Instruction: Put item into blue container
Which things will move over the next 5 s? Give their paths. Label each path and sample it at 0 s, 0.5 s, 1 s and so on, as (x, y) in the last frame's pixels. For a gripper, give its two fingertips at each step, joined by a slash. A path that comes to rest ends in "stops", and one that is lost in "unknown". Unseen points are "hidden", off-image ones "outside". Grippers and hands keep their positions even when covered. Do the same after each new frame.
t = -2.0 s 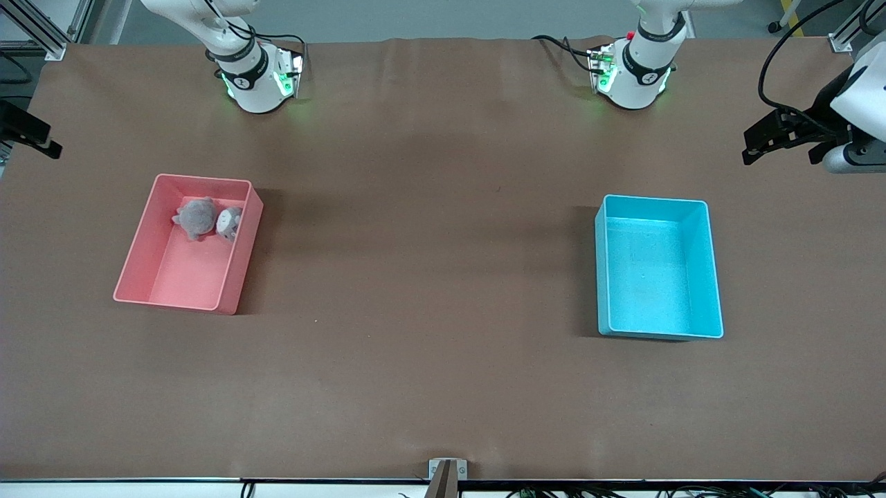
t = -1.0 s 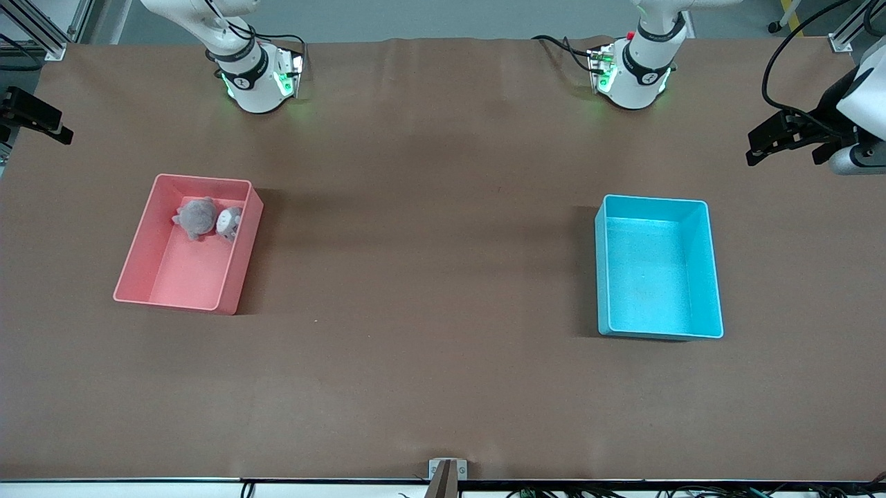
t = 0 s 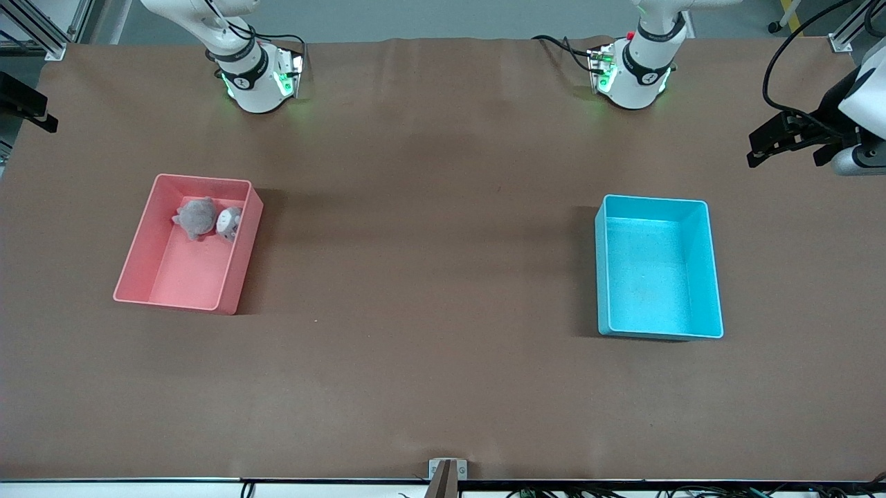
robot's right gripper: outside/(54, 127) outside/(50, 127) outside/(53, 127) outside/(52, 127) outside/(52, 127) outside/(52, 127) (36, 186)/(90, 186) (108, 218)/(147, 226) (158, 208)/(190, 219) (176, 210)/(207, 222) (190, 208)/(208, 216)

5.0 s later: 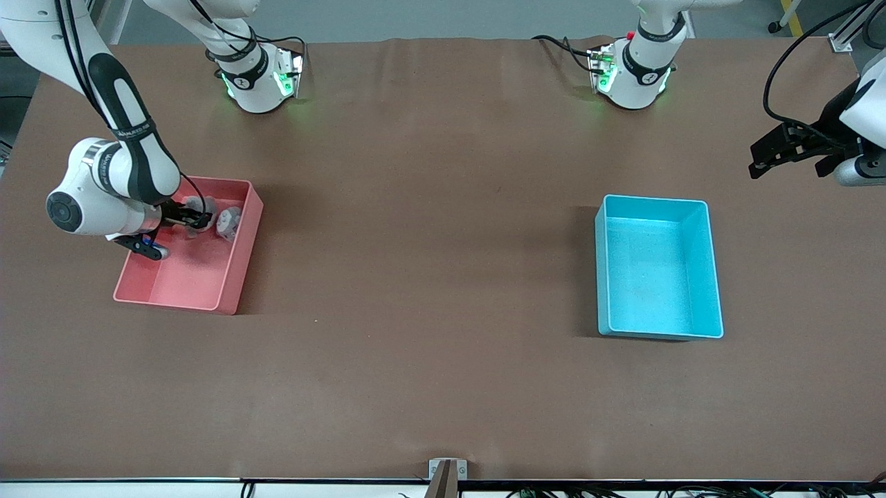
grey plush toy: (197, 217) (168, 220) (231, 234) (295, 245) (359, 256) (414, 266) stops
robot's left gripper: (754, 173)/(815, 171) (753, 175)/(814, 173) (750, 179)/(810, 177) (746, 181)/(805, 179) (743, 181)/(801, 179) (692, 201)/(746, 199) (566, 236)/(613, 229) (477, 262)/(514, 245) (417, 277)/(449, 259) (409, 278)/(437, 262) (415, 276)/(427, 269)
robot's right gripper: (190, 208)/(208, 216) (164, 217)/(171, 221) (226, 233)/(232, 239) (340, 252)/(344, 258) (409, 251)/(412, 257) (418, 252)/(424, 265) (402, 244)/(421, 275) (288, 243)/(317, 271) (193, 231)/(217, 262) (198, 214)/(217, 243) (208, 210)/(224, 239)

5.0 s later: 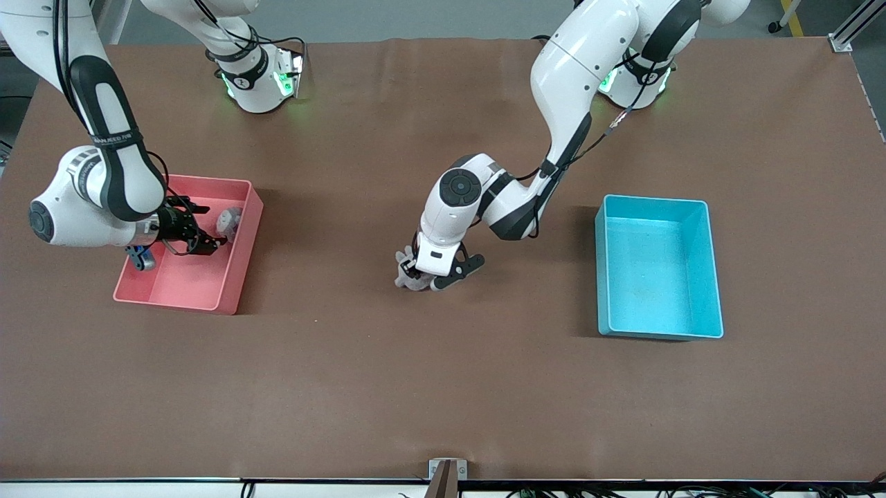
grey plush toy: (415, 270) (436, 279) (556, 286) (592, 270) (628, 253) (647, 255) stops
grey and white plush toy: (230, 223) (230, 223) (230, 223) (228, 231) (225, 239) (267, 250) (389, 256) (414, 267) stops
robot's left gripper: (415, 276)/(427, 269) (440, 281)/(444, 279) (560, 290)/(565, 288) (670, 265)/(675, 265) (669, 256)/(674, 256) (652, 248)/(666, 247) (654, 249)/(696, 246) (608, 241)/(653, 233) (528, 263)/(565, 247) (480, 269)/(512, 248) (434, 273)/(460, 250)
robot's right gripper: (208, 210)/(224, 239) (222, 210)/(237, 239) (228, 215)/(239, 232) (225, 222)/(229, 228) (177, 230)/(182, 236) (261, 242)/(266, 249) (387, 244)/(391, 251) (416, 256)/(420, 262) (412, 255)/(424, 273) (366, 261)/(393, 290) (242, 259)/(281, 278)

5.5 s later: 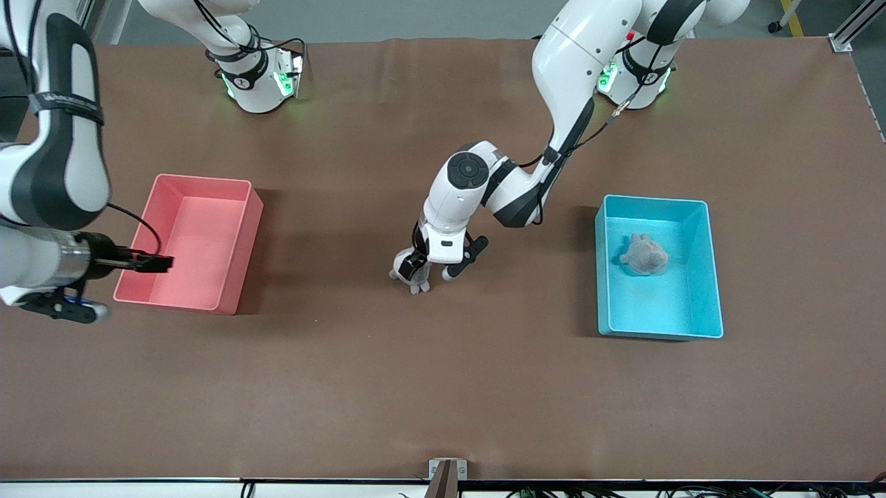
grey and white plush toy: (410, 271) (408, 272) (415, 279) (465, 288) (554, 290) (644, 291) (674, 295) (658, 299) (642, 304) stops
robot's left gripper: (407, 276)/(429, 255) (406, 279)/(419, 267) (412, 278)/(417, 274) (465, 304)/(472, 299) (571, 299)/(578, 297) (669, 297)/(677, 297) (677, 306)/(683, 306) (651, 314)/(659, 314) (647, 307)/(676, 306) (678, 289)/(723, 287) (751, 261)/(805, 255)
robot's right gripper: (127, 252)/(170, 261) (85, 248)/(134, 253) (63, 255)/(113, 255) (44, 258)/(96, 256) (38, 257)/(91, 255) (43, 245)/(93, 244) (34, 231)/(87, 231) (31, 215)/(85, 216) (20, 188)/(75, 189) (20, 163)/(75, 163) (23, 150)/(78, 149)

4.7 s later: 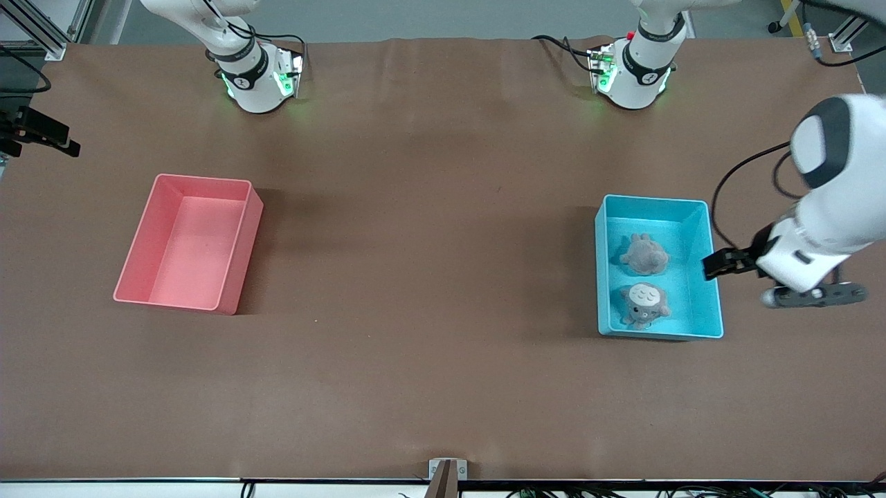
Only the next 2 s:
robot's left gripper: (708, 276)/(757, 273) (767, 235)/(824, 229) (784, 147)/(848, 140) (747, 134)/(808, 131) (751, 132)/(812, 130)
robot's right gripper: (22, 152)/(77, 152) (16, 147)/(73, 146) outside/(49, 130) outside/(48, 122) outside/(56, 120)

